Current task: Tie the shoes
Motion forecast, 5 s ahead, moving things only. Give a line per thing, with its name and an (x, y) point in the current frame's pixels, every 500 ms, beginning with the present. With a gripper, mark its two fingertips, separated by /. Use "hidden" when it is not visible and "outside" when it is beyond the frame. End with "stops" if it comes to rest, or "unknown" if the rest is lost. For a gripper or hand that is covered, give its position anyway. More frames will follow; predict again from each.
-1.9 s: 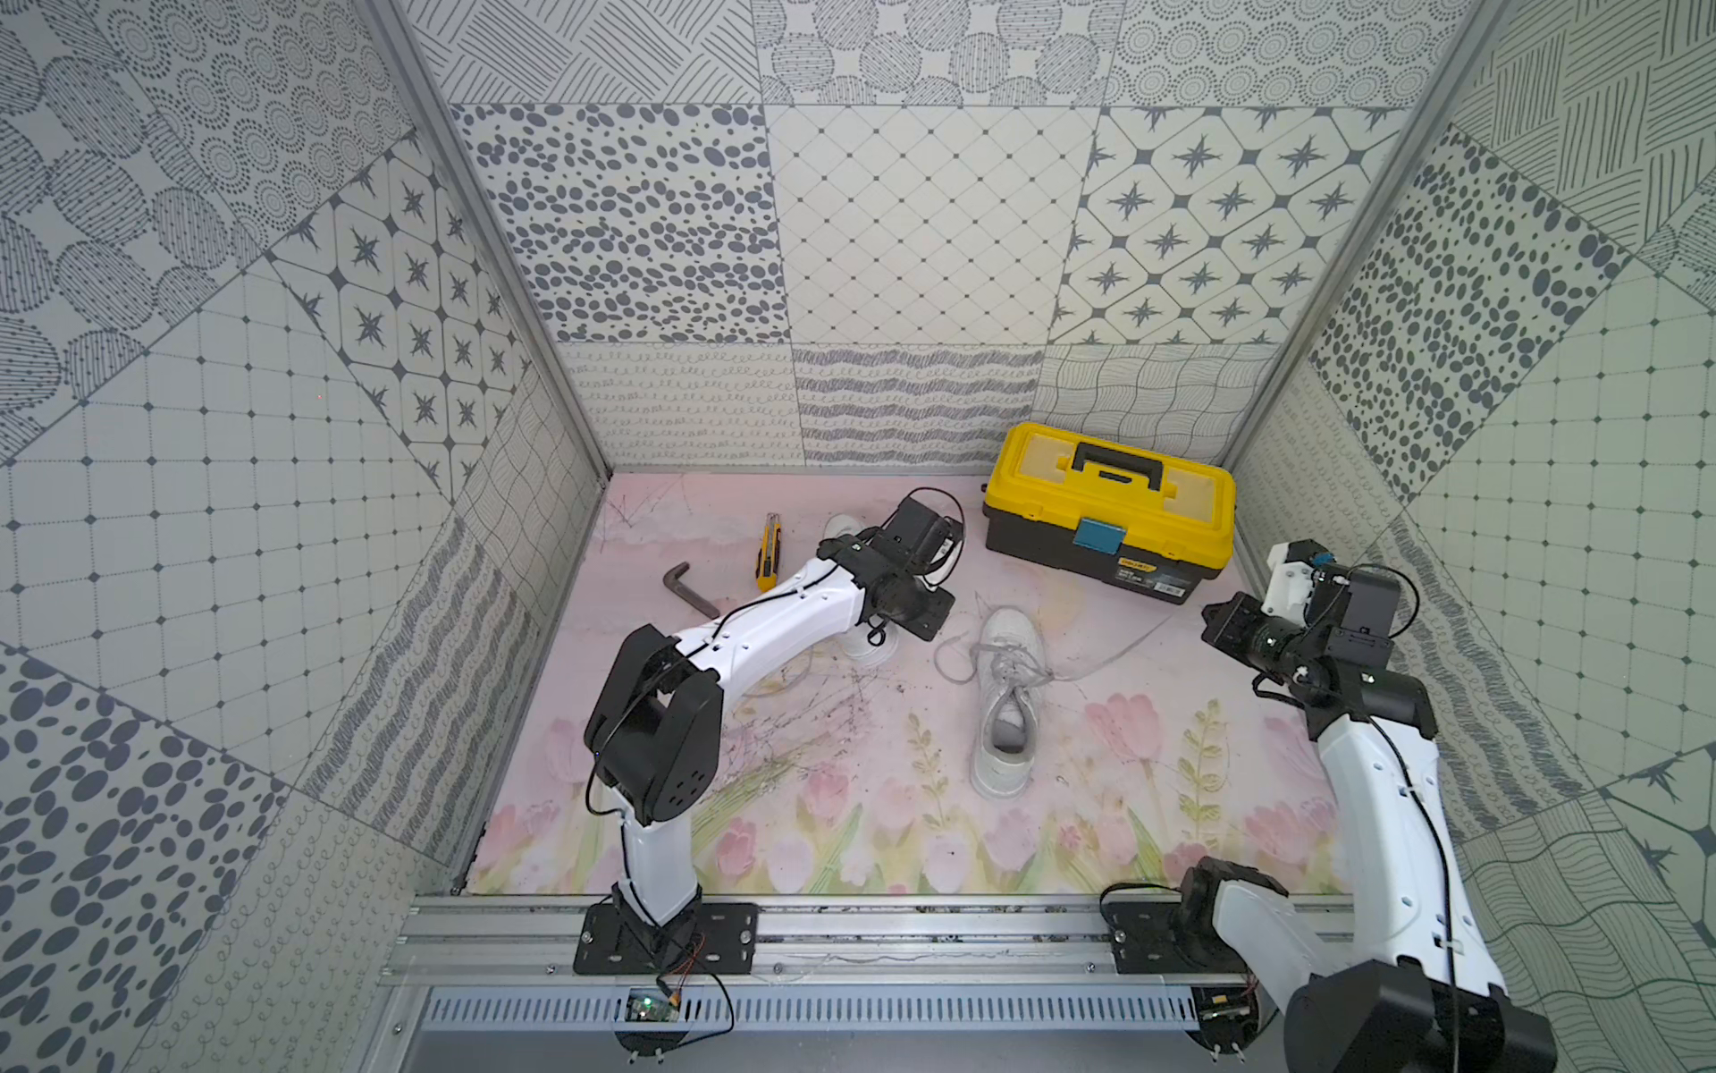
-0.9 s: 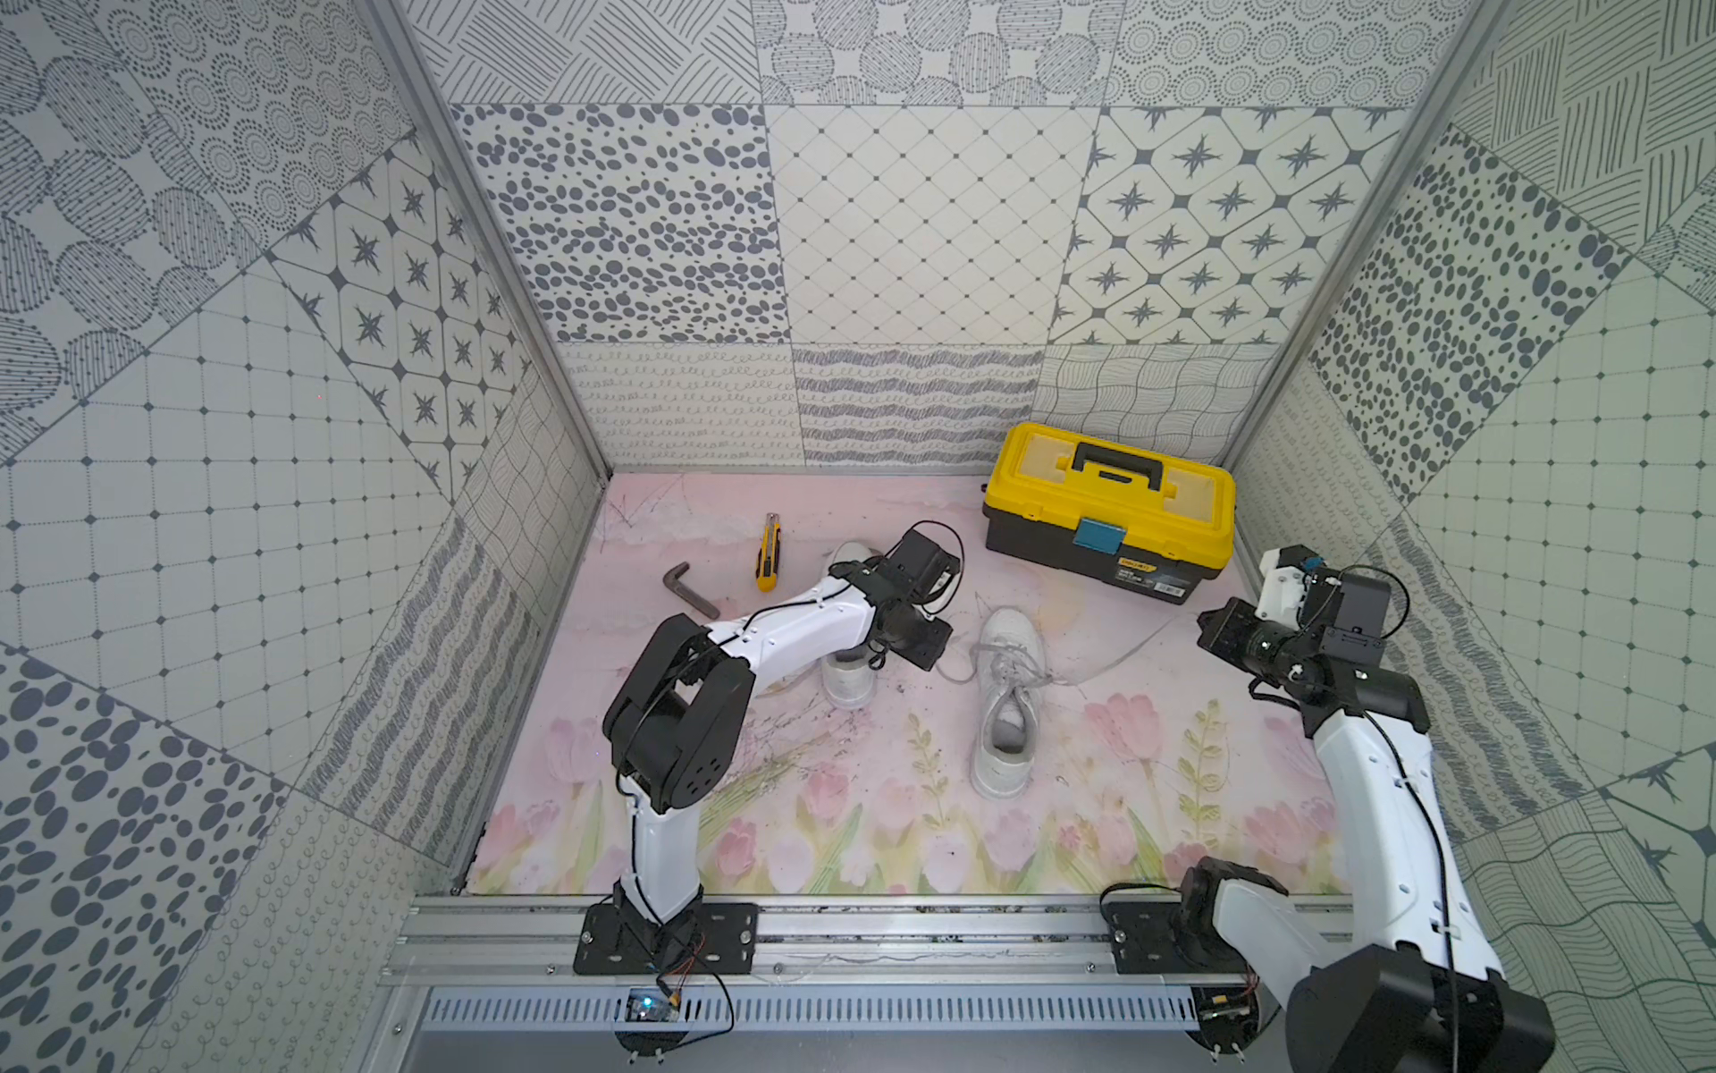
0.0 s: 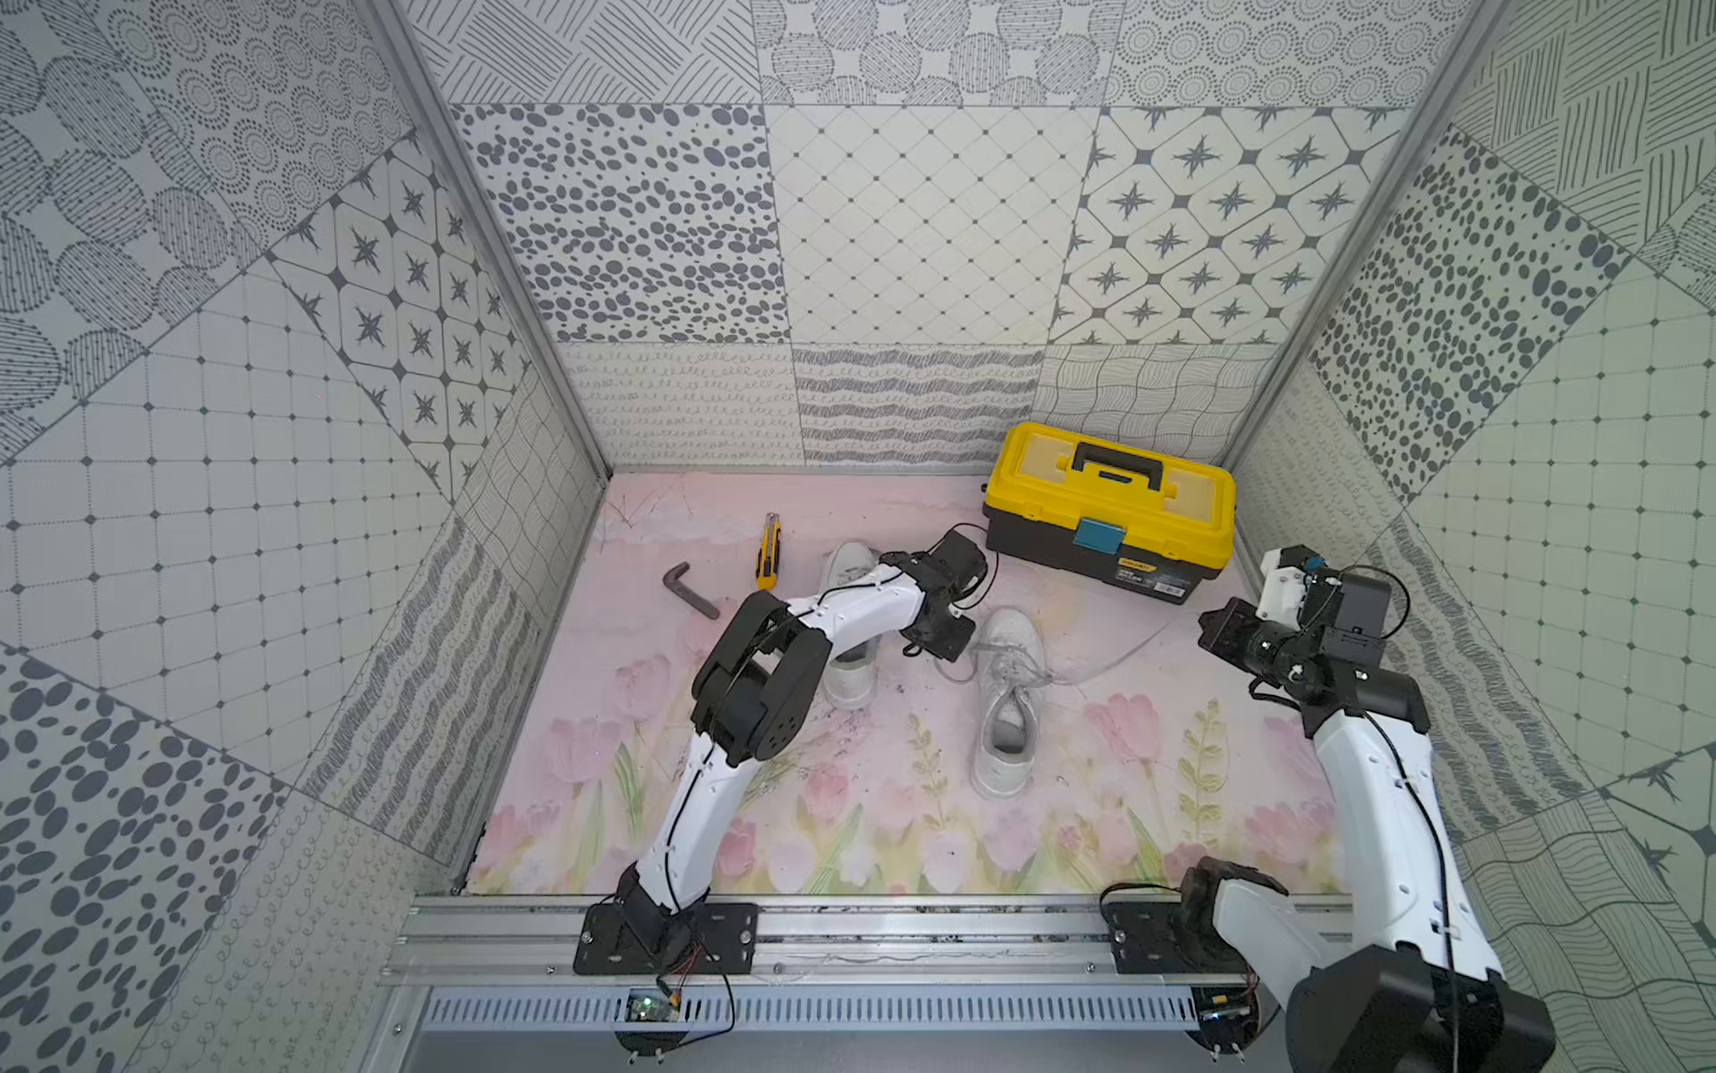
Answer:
white shoelace: (1024, 668) (1032, 657) (1021, 661) (1013, 668) (1013, 678) (1001, 673) (989, 667) (987, 665) (987, 664) (996, 669) (1011, 684)
robot's left gripper: (945, 646)/(951, 649) (924, 573)/(925, 574) (822, 548)/(823, 548) (748, 561)/(749, 561) (738, 569)/(739, 569) (827, 510)/(828, 511) (855, 488)/(857, 488) (857, 480)/(858, 480) (854, 479)/(856, 480) (844, 499)/(846, 499) (870, 668)/(872, 669)
robot's right gripper: (1203, 618)/(1204, 618) (1241, 609)/(1241, 610) (1294, 656)/(1295, 656) (1329, 698)/(1330, 699) (1303, 708)/(1305, 710) (1140, 567)/(1186, 585) (966, 652)/(997, 632) (956, 658)/(977, 644) (948, 659)/(960, 650) (1003, 631)/(1004, 631) (1047, 646)/(1048, 646)

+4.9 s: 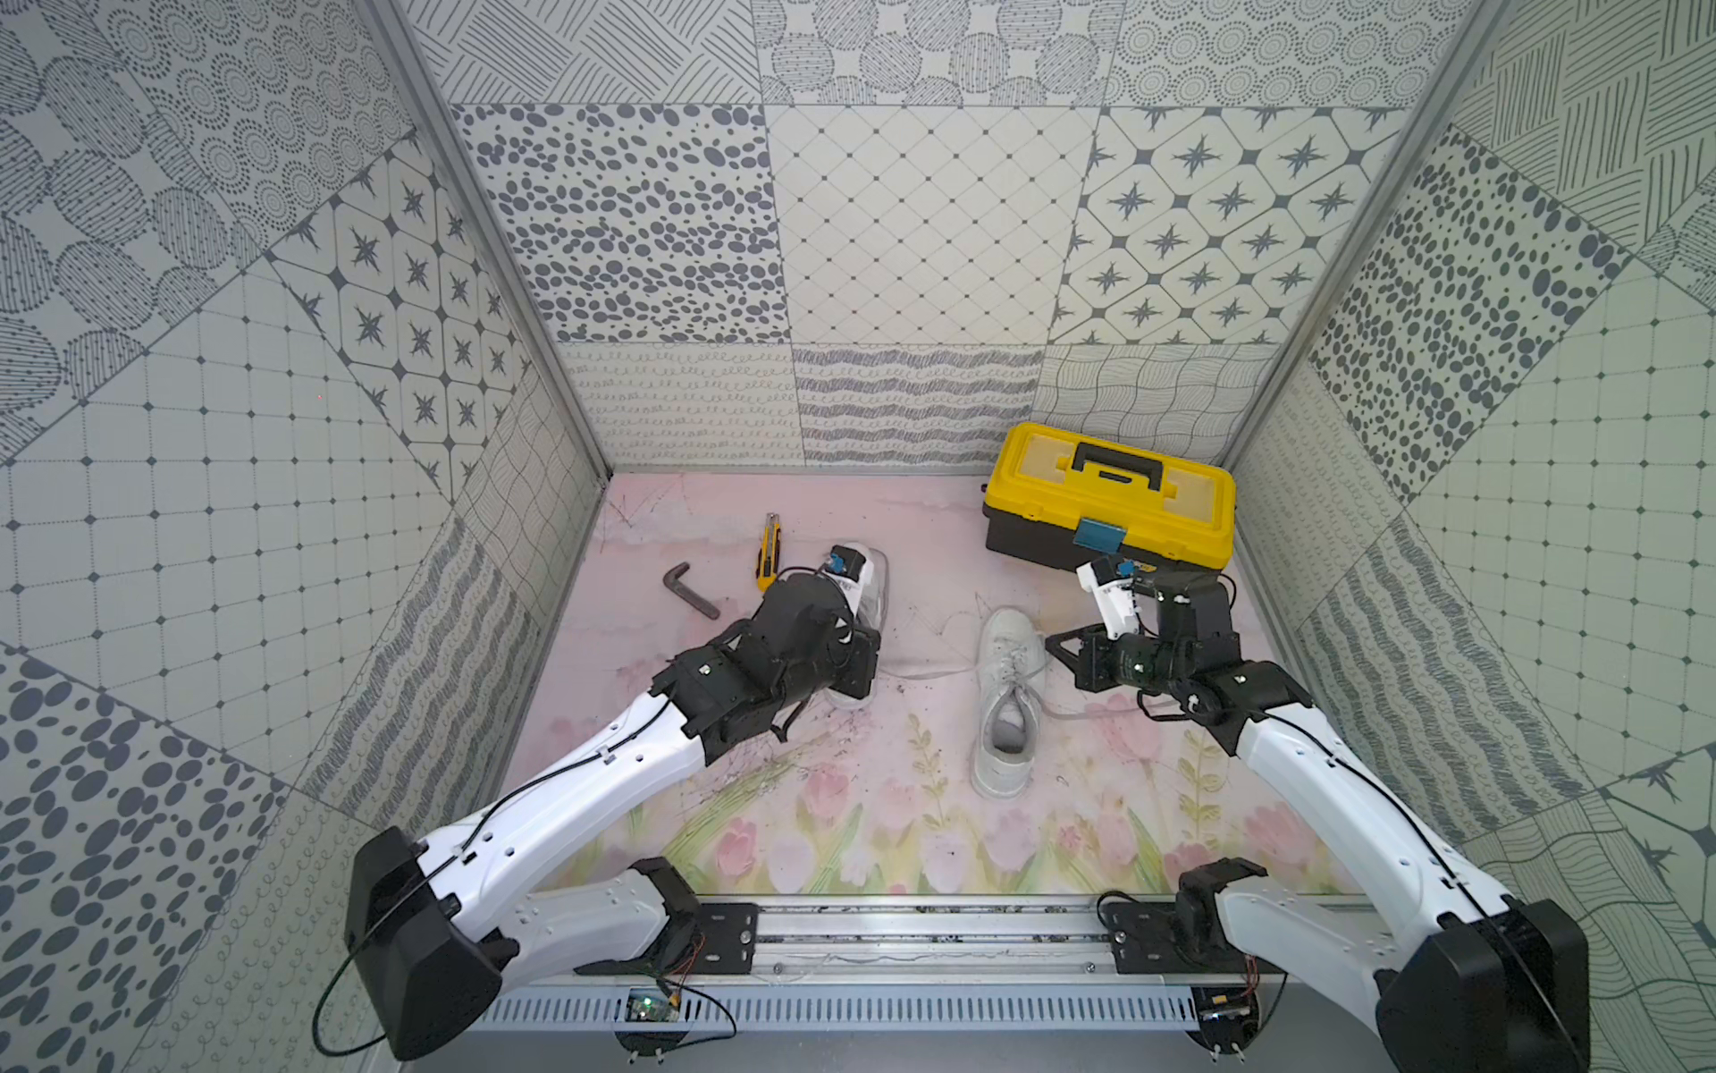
robot's left gripper: (871, 633)/(873, 634) (845, 713)/(871, 721) (885, 686)/(922, 713) (1003, 665)/(1026, 713) (1053, 664)/(1064, 706) (1046, 663)/(1057, 704) (1041, 647)/(1053, 705) (1050, 665)/(1054, 691) (1034, 683)/(1035, 684) stops
robot's right gripper: (1047, 644)/(1047, 644) (1050, 651)/(1051, 651) (1054, 663)/(1054, 663) (1057, 666)/(1057, 666) (1057, 667)/(1057, 668) (1055, 669)/(1056, 669) (1054, 666)/(1054, 666) (1055, 665)/(1055, 665) (1090, 647)/(1122, 661) (1116, 693)/(1162, 719) (1124, 699)/(1157, 717)

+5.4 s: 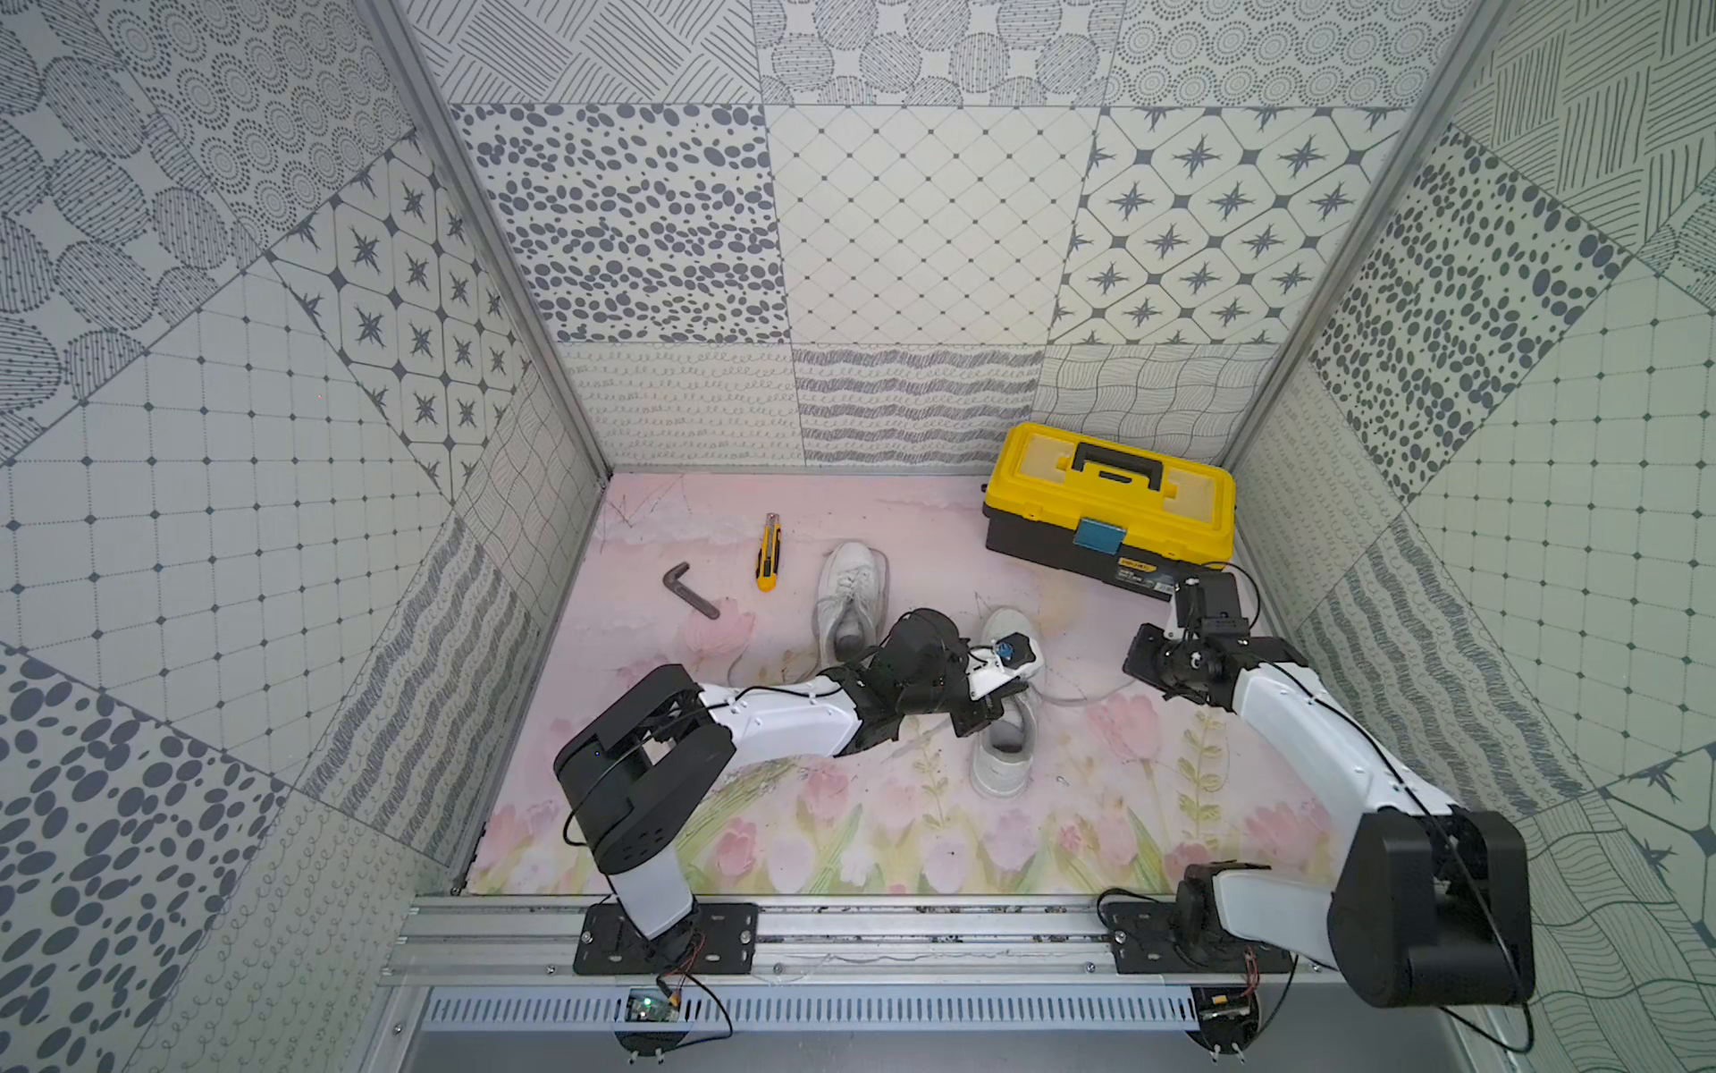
robot's left gripper: (1026, 684)/(1026, 686) (1022, 696)/(1023, 697) (1035, 686)/(1036, 688) (1042, 684)/(1042, 685) (1030, 665)/(1041, 700) (948, 696)/(970, 739) (945, 757)/(967, 793) (979, 782)/(999, 818) (1001, 777)/(1018, 816) (954, 645)/(983, 676) (945, 587)/(972, 605)
robot's right gripper: (1138, 663)/(1139, 663) (991, 565)/(1003, 566) (1055, 594)/(1091, 601) (1020, 661)/(1038, 665) (1045, 671)/(1046, 671) stops

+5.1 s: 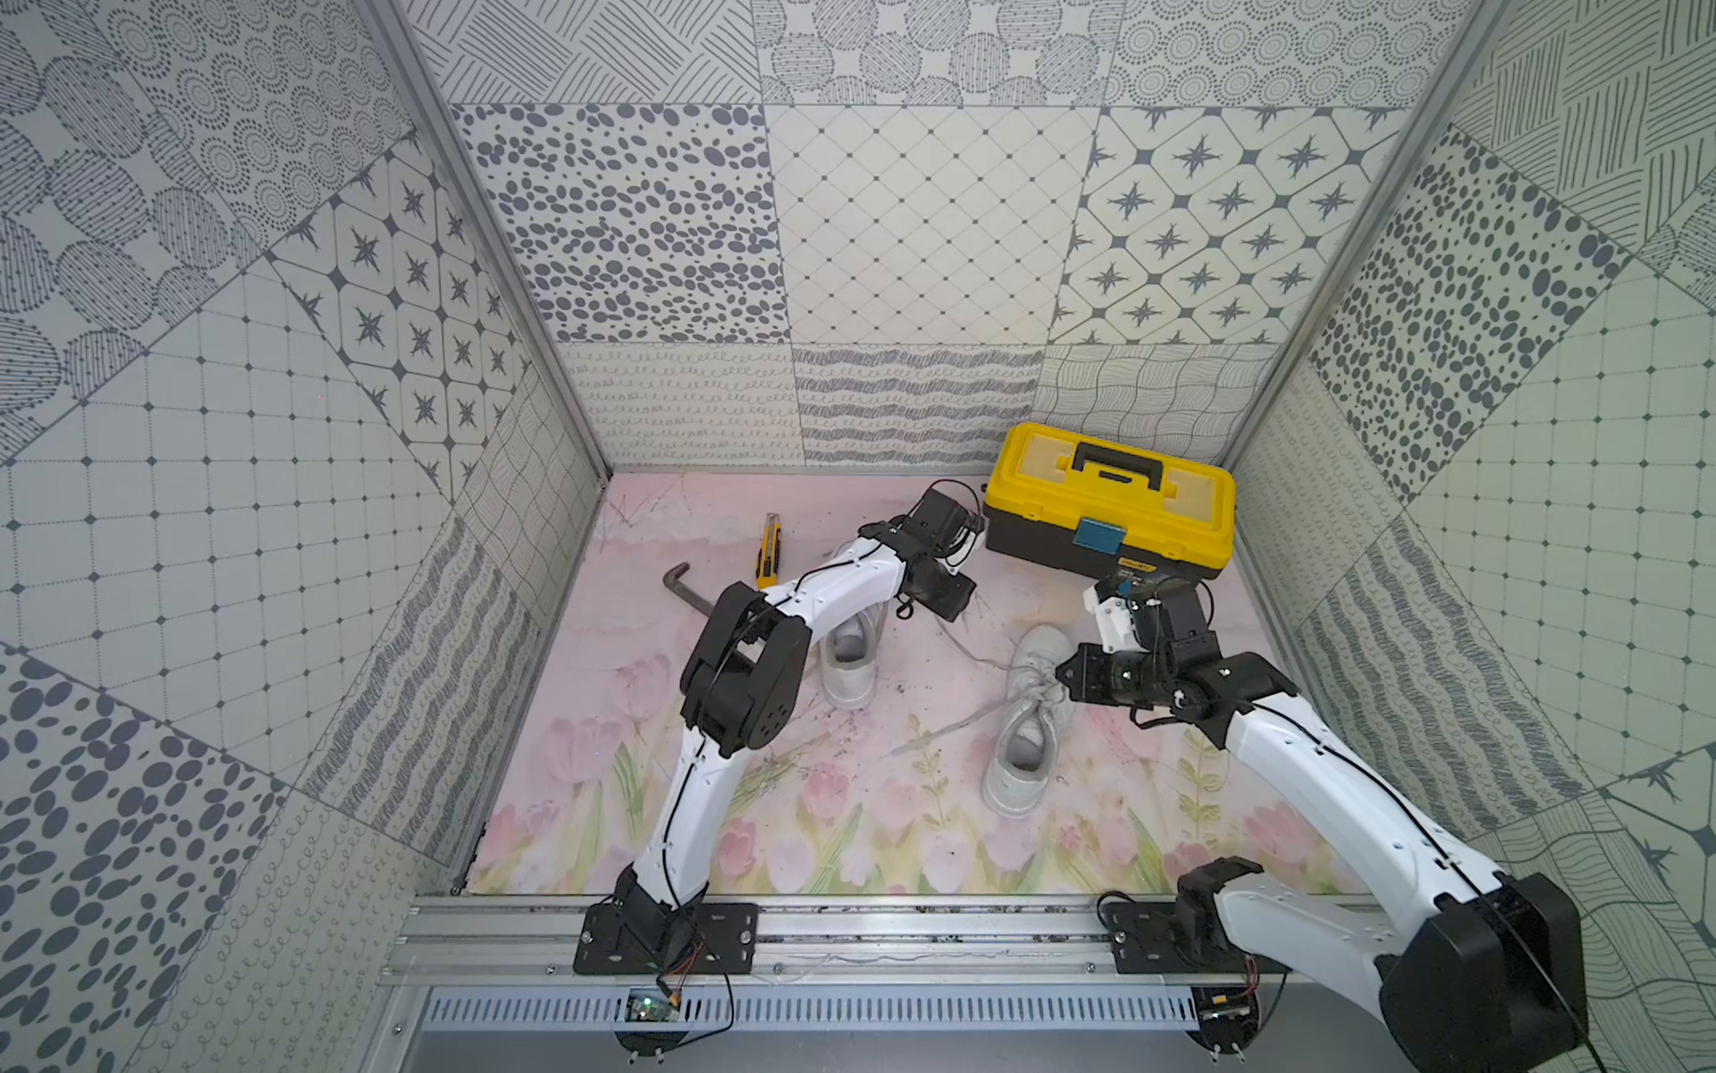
white shoelace: (1005, 684) (1005, 684) (1013, 685) (1020, 686) (1027, 687) (1043, 714) (1054, 738) stops
robot's left gripper: (942, 589)/(968, 606) (940, 602)/(949, 608) (928, 591)/(929, 591) (956, 599)/(957, 600) (1072, 680)/(1073, 682) (1149, 755)/(1150, 757) (1156, 750)/(1173, 791) (1048, 669)/(1071, 701) (1037, 661)/(1061, 686) (1052, 664)/(1066, 678) (1062, 668)/(1063, 668)

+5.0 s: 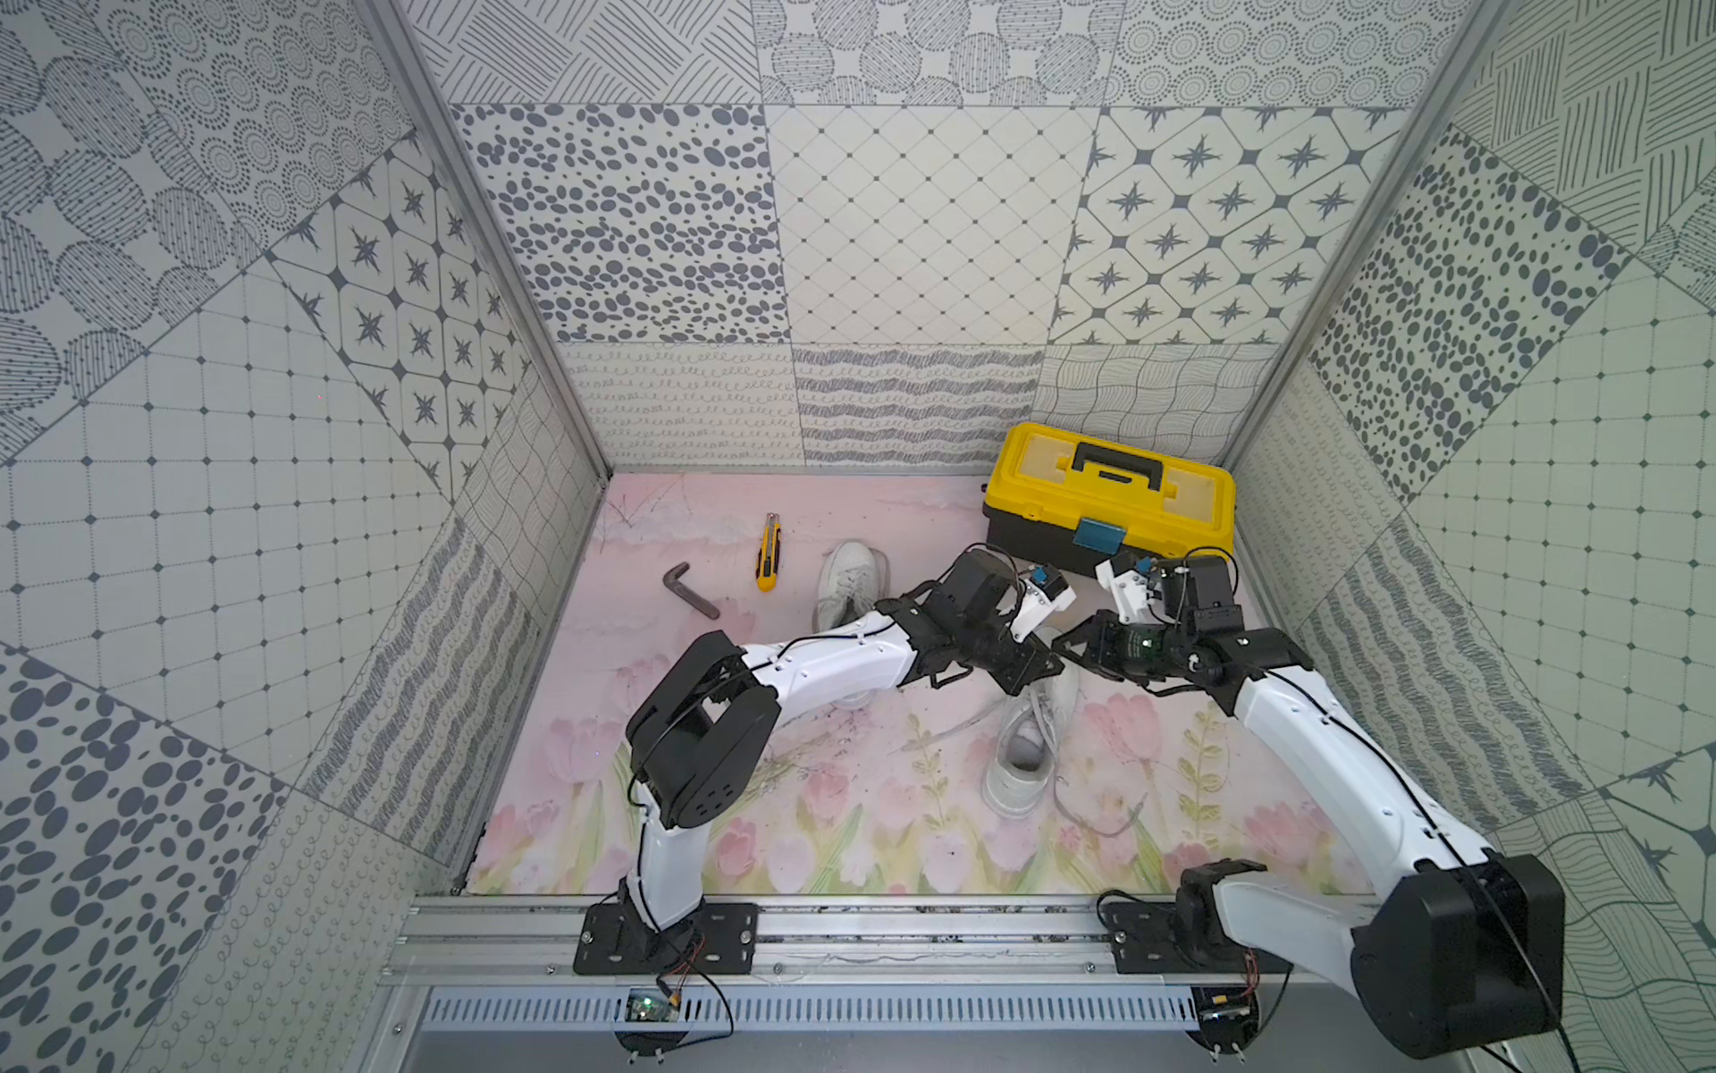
white sneaker: (1030, 719) (1030, 719) (1030, 719) (1025, 712) (1003, 696) stops
white shoelace: (1048, 740) (1048, 740) (1048, 740) (1046, 736) (1031, 726) (1026, 724) (1025, 724) (1024, 723) (1022, 718) (1019, 712) (1017, 700)
robot's left gripper: (1062, 668)/(1063, 668) (1057, 670)/(1058, 671) (1054, 673)/(1055, 673) (1043, 690)/(1044, 690) (1023, 669)/(1024, 669) (1015, 664)/(1016, 665) (1010, 667)/(1011, 668) stops
robot's right gripper: (1054, 644)/(1059, 647) (1080, 722)/(1105, 732) (1066, 766)/(1088, 772) (1056, 751)/(1076, 757) (1023, 732)/(1042, 736) (1052, 698)/(1067, 703) (1028, 668)/(1042, 671) (1052, 674)/(1070, 678) (1044, 774)/(1072, 776) (1037, 773)/(1056, 775) (1064, 715)/(1065, 715)

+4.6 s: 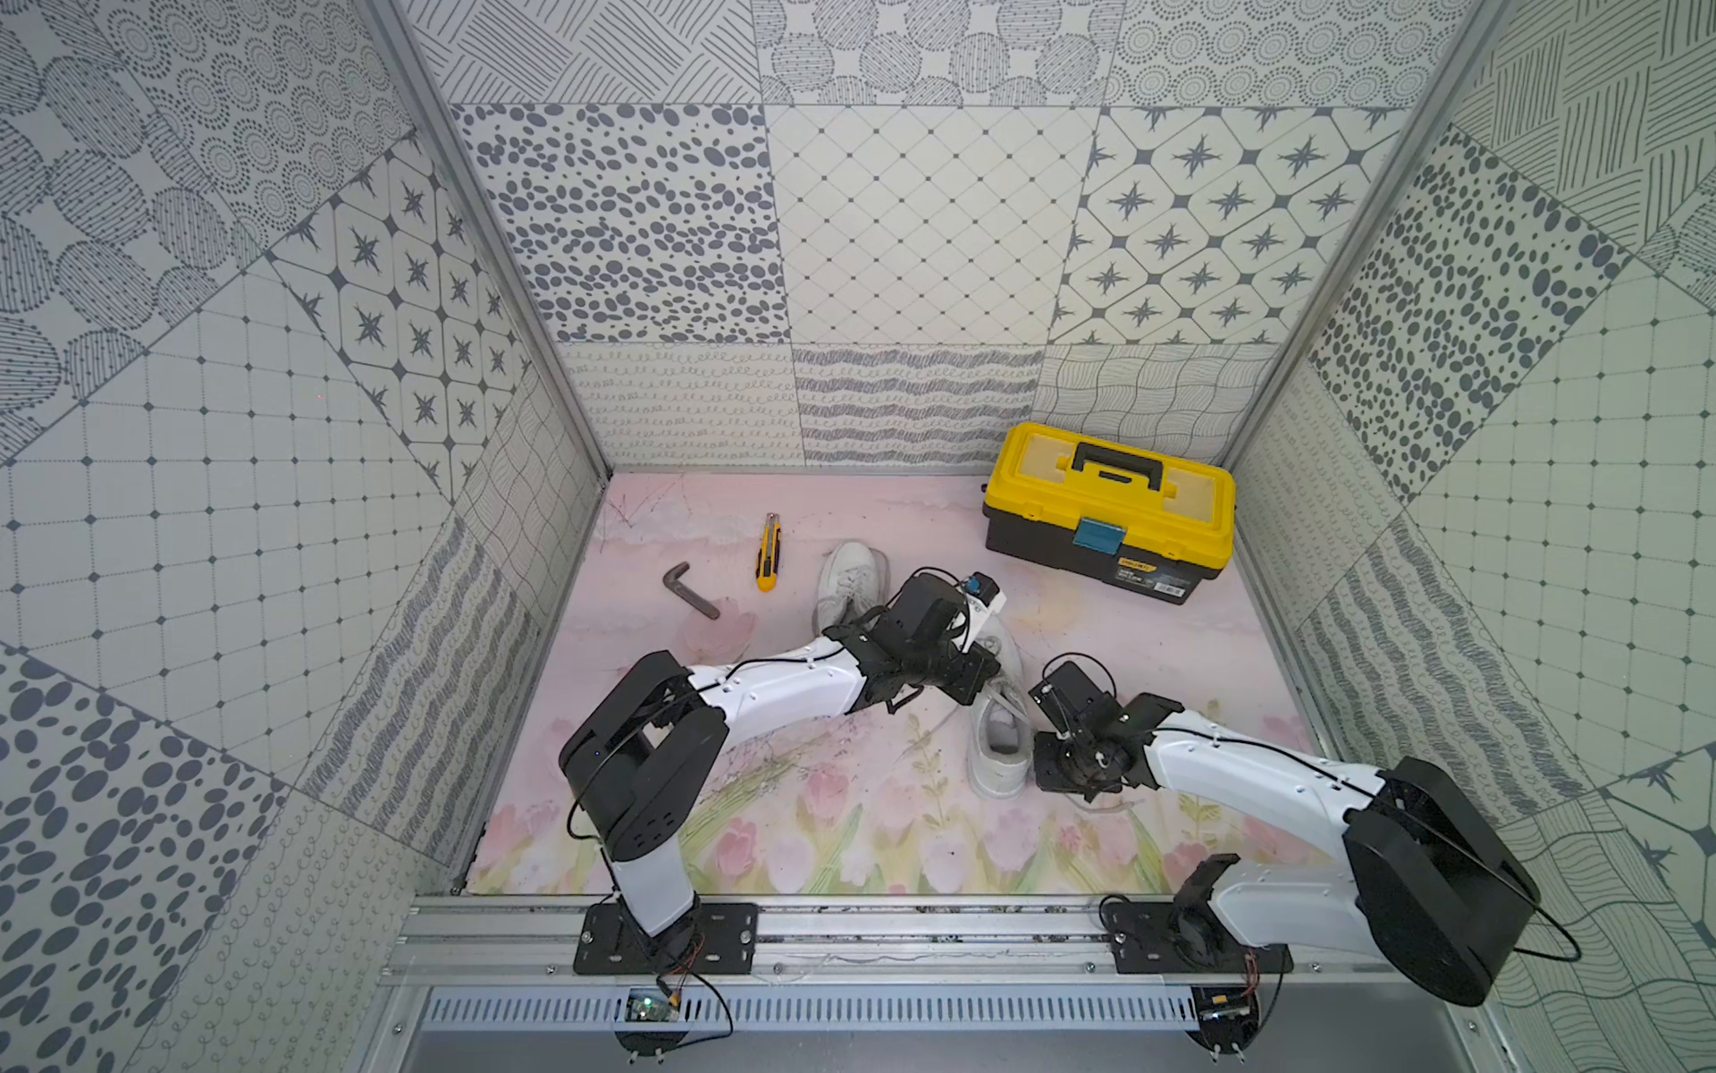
white shoelace: (1019, 711) (1017, 697) (1015, 684) stops
robot's right gripper: (1047, 774)/(1055, 775) (1065, 699)/(1066, 700) (1064, 647)/(1064, 648) (1082, 650)/(1082, 650) (1111, 693)/(1126, 703) (1062, 697)/(1097, 702) (1035, 700)/(1073, 694) (1022, 697)/(1051, 688) (1058, 671)/(1058, 671) (1043, 671)/(1044, 671) (1035, 666)/(1035, 666)

